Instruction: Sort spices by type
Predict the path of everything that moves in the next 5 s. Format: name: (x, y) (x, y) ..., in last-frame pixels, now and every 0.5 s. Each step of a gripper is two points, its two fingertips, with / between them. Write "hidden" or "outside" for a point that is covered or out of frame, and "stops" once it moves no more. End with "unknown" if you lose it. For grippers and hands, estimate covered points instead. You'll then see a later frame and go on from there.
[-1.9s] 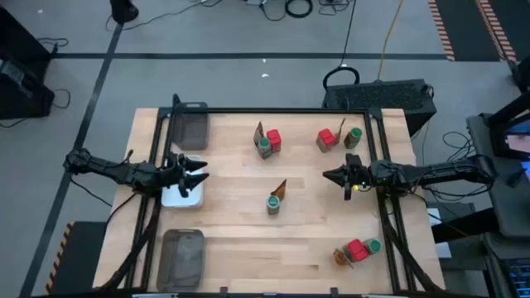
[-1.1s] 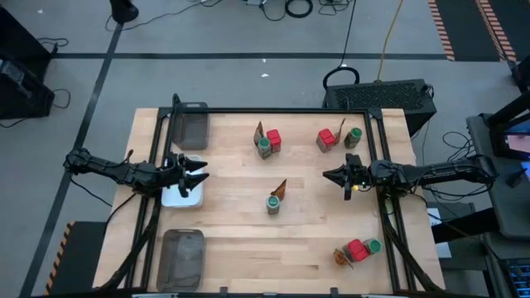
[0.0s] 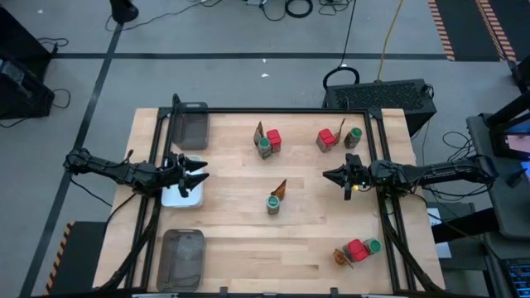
robot's left gripper: (208, 165)/(210, 176) (208, 165)/(210, 176) (208, 165)/(210, 176) (209, 168)/(208, 179) (207, 168)/(201, 178) (203, 162)/(199, 173) (212, 157)/(213, 173) (220, 157)/(223, 172) (220, 152)/(225, 166) (218, 155)/(222, 170) (215, 157)/(220, 172)
robot's right gripper: (323, 174)/(323, 174) (323, 169)/(323, 169) (323, 153)/(323, 153) (297, 152)/(297, 150) (273, 168)/(273, 159) (276, 186)/(274, 177) (279, 191)/(276, 184) stops

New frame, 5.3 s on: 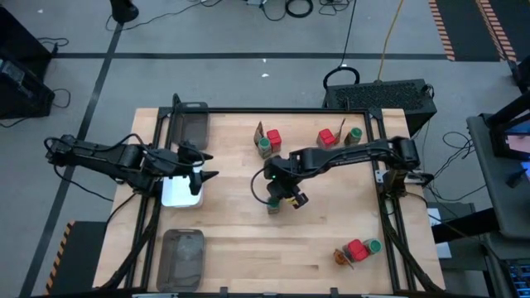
orange spice packet: hidden hidden hidden (241, 177) (213, 188) (204, 206) (209, 215) stops
robot's left gripper: (214, 158)/(219, 172) (214, 157)/(219, 172) (207, 151)/(212, 166) (196, 141)/(202, 155) (187, 134)/(196, 146) (183, 132)/(193, 144) (185, 140)/(194, 151) (186, 144)/(193, 157) stops
robot's right gripper: (279, 194)/(274, 187) (278, 190)/(277, 190) (273, 180)/(273, 180) (242, 167)/(242, 167) (210, 185)/(210, 185) (188, 213)/(188, 213) (197, 214)/(197, 214) (211, 192)/(212, 188) (211, 197)/(212, 188) (214, 201)/(214, 193) (214, 206)/(212, 197)

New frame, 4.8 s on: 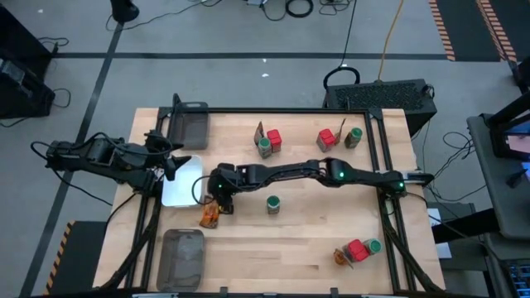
orange spice packet: (210, 214) (210, 214) (209, 214) (208, 214) (207, 206) (200, 199) (190, 228) (190, 233) (190, 237) (190, 240) (193, 242)
robot's right gripper: (213, 198)/(213, 189) (216, 216)/(212, 208) (215, 217)/(211, 209) (215, 215)/(214, 213) (211, 202)/(211, 202) (204, 198)/(204, 198) (194, 225)/(194, 225) (194, 235)/(194, 235) (193, 235)/(193, 235) (192, 235)/(192, 235) (196, 238)/(196, 238)

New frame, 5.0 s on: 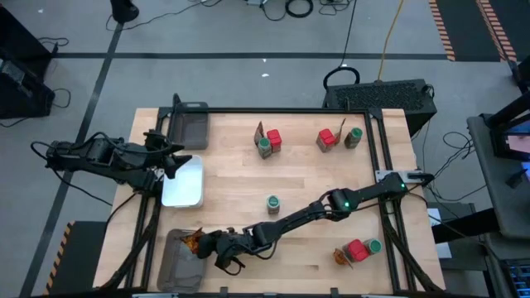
robot's left gripper: (186, 147)/(193, 157) (186, 147)/(193, 157) (186, 147)/(193, 157) (191, 157)/(195, 168) (198, 200)/(191, 213) (176, 239)/(171, 257) (175, 241)/(173, 260) (177, 237)/(177, 256) (177, 234)/(180, 251) (184, 229)/(187, 246) (187, 233)/(188, 242)
robot's right gripper: (196, 238)/(196, 238) (197, 237)/(194, 238) (196, 235)/(192, 236) (187, 228)/(185, 226) (217, 241)/(215, 234) (228, 250)/(226, 242) (227, 249)/(226, 242) stops

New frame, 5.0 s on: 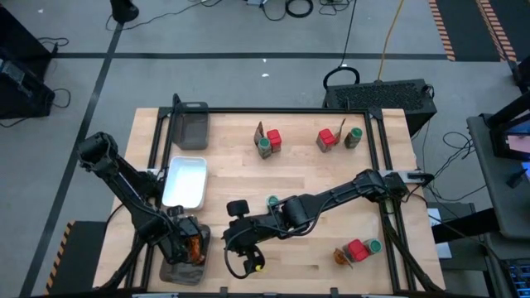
orange spice packet: (191, 248) (191, 251) (189, 242) (188, 229) (190, 232) (190, 233) (190, 231) (191, 230) (188, 233) (184, 238) (180, 242)
robot's left gripper: (187, 234)/(188, 242) (185, 242)/(185, 243) (171, 235)/(171, 235) (171, 237)/(171, 237) (177, 236)/(177, 236) (180, 232)/(180, 232) (179, 231)/(179, 231) (179, 231)/(179, 231) (169, 232)/(169, 232) (164, 241)/(164, 241) (169, 237)/(169, 237)
robot's right gripper: (224, 247)/(223, 239) (225, 245)/(223, 238) (224, 246)/(223, 238) (199, 231)/(199, 220) (189, 240)/(189, 217) (191, 243)/(192, 224) (192, 235)/(192, 228) (191, 233)/(191, 229) (198, 240)/(199, 226) (216, 241)/(218, 226) (214, 243)/(214, 242)

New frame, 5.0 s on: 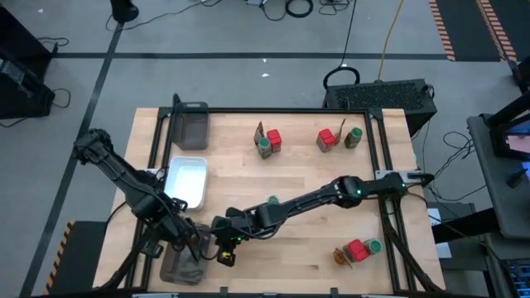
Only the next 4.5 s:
robot's left gripper: (169, 237)/(169, 237) (169, 237)/(169, 237) (168, 234)/(168, 234) (168, 233)/(168, 233) (164, 230)/(164, 230) (165, 227)/(163, 232) (171, 229)/(168, 236) (229, 245)/(225, 254) (241, 224)/(239, 232) (243, 205)/(238, 216)
robot's right gripper: (214, 243)/(214, 243) (209, 241)/(209, 241) (205, 240)/(205, 240) (202, 247)/(202, 247) (202, 242)/(202, 242) (212, 233)/(212, 233) (246, 251)/(246, 251) (319, 264)/(320, 262) (339, 276)/(346, 264) (341, 274)/(353, 261)

